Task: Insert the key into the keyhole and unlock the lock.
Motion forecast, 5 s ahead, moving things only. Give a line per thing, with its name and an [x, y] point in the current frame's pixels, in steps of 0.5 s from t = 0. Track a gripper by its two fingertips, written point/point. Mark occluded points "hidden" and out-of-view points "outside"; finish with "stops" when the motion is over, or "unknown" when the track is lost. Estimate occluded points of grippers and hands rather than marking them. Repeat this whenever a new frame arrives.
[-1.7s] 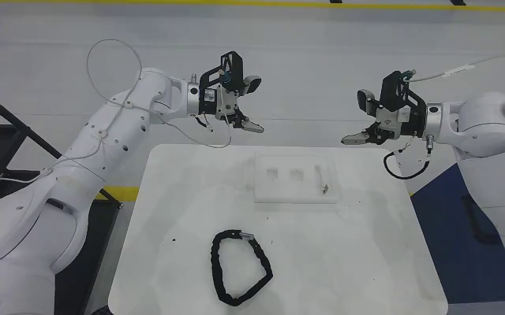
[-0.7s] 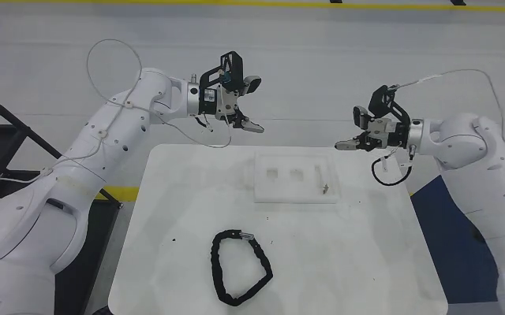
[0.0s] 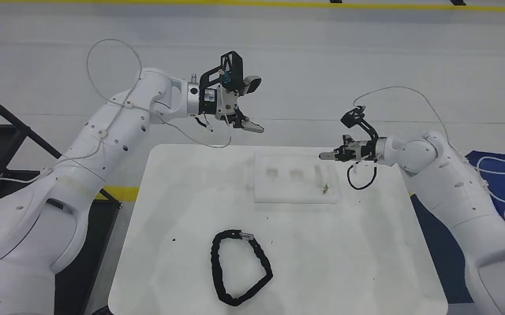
small metal key: [325, 189] [325, 189] [325, 189] [325, 189] [325, 189] [325, 189] [325, 189] [325, 187] [325, 183] [330, 181] [341, 178]
robot's right gripper: [319, 157]/[340, 143] [313, 170]/[341, 161] [311, 176]/[342, 168] [309, 186]/[338, 175] [308, 195]/[336, 184] [311, 193]/[327, 188] [315, 190]/[328, 188] [323, 188]/[324, 188] [324, 181]/[325, 181] [328, 177]/[329, 177] [340, 177]/[341, 177]

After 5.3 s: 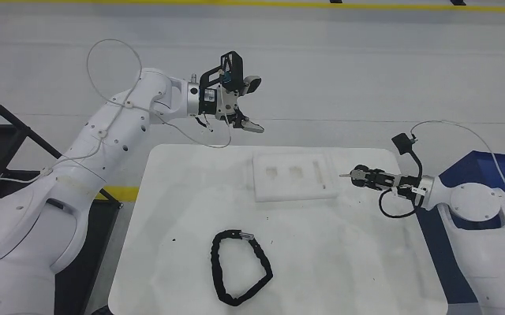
robot's left gripper: [259, 80]/[263, 132] [259, 82]/[263, 134] [246, 124]/[249, 168] [252, 164]/[247, 208] [251, 188]/[240, 231] [251, 188]/[240, 231] [249, 205]/[238, 247] [247, 215]/[231, 257] [248, 228]/[239, 251] [251, 238]/[251, 239] [266, 232]/[265, 233]

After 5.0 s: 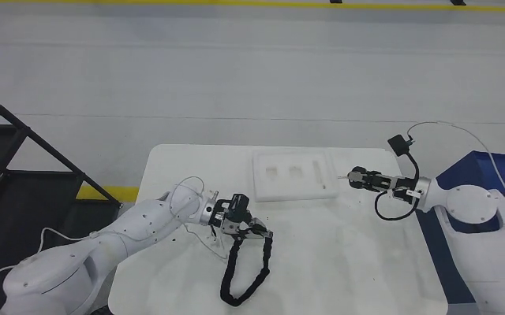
small metal key: [346, 177] [339, 198] [340, 196] [339, 198] [337, 202] [335, 206] [332, 206] [328, 209] [325, 208] stops
black sleeved chain lock: [247, 265] [267, 242] [278, 224] [286, 217] [292, 215] [298, 214] [296, 215] [293, 217] stops
robot's left gripper: [266, 232]/[265, 233] [281, 218]/[281, 220] [292, 200]/[292, 202] [293, 199]/[292, 201] [306, 199]/[306, 201] [318, 200]/[318, 201] [316, 202]/[316, 204] [309, 204]/[308, 206] stops
robot's right gripper: [347, 175]/[347, 175] [338, 194]/[339, 194] [341, 192]/[341, 192] [341, 191]/[342, 191] [341, 198]/[341, 198] [333, 204]/[334, 203] [330, 204]/[331, 204] [326, 207]/[326, 206] [323, 205]/[323, 205] stops

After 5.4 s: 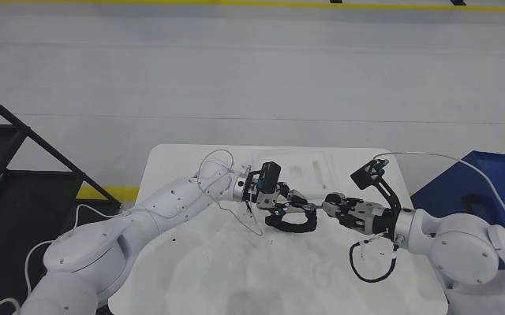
small metal key: [324, 207] [322, 207] [320, 206] [318, 205] [318, 202] [319, 199] [318, 193] [316, 192] [314, 190] stops
robot's left gripper: [307, 204]/[307, 206] [308, 205]/[307, 207] [308, 205]/[308, 207] [309, 204]/[308, 206] [308, 202]/[307, 204] [307, 201]/[307, 203] [303, 194]/[303, 195] [299, 194]/[299, 196] [300, 191]/[299, 193] stops
robot's right gripper: [321, 205]/[321, 204] [319, 205]/[320, 205] [317, 205]/[317, 204] [314, 203]/[314, 203] [311, 202]/[311, 202] [302, 202]/[319, 191] [312, 220]/[337, 181] [317, 229]/[340, 186] [310, 233]/[329, 179] [302, 244]/[319, 188] [301, 245]/[317, 189]

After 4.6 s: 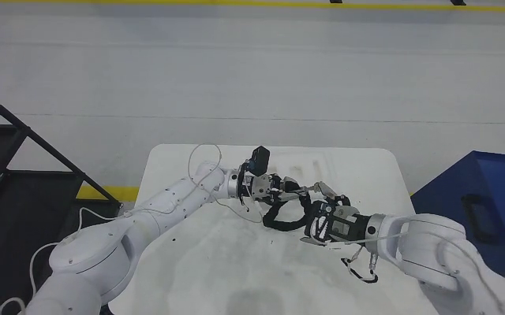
small metal key: [312, 188] [313, 189] [313, 189] [312, 190] [312, 197] [312, 198] [312, 198] [312, 200] [309, 211] [307, 222] [306, 233]
black sleeved chain lock: [287, 210] [287, 210] [287, 210] [288, 211] [286, 214] [286, 214] [287, 215] [288, 217] [288, 226] [289, 234] [289, 239]
robot's left gripper: [300, 190]/[300, 192] [301, 190]/[301, 192] [302, 190]/[302, 192] [301, 191]/[300, 193] [301, 197]/[301, 199] [302, 199]/[301, 200] [302, 199]/[301, 201] [302, 199]/[301, 200] [302, 199]/[301, 201] [293, 212]/[293, 214] [294, 218]/[293, 239]
robot's right gripper: [302, 244]/[318, 188] [302, 242]/[318, 185] [303, 245]/[314, 187] [312, 233]/[323, 176] [312, 211]/[319, 177] [313, 203]/[316, 184] [309, 201]/[309, 200] [304, 202]/[304, 202] [300, 204]/[300, 203] [310, 216]/[325, 173] [327, 208]/[344, 166]

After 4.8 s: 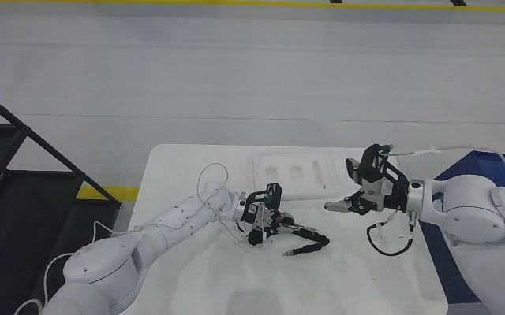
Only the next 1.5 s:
small metal key: [305, 229] [306, 239] [306, 246] [306, 246]
robot's left gripper: [294, 225]/[294, 227] [291, 187]/[289, 227] [259, 120]/[261, 164] [229, 92]/[236, 135]
robot's right gripper: [325, 210]/[342, 166] [326, 205]/[337, 158] [327, 175]/[335, 127] [333, 158]/[339, 108]

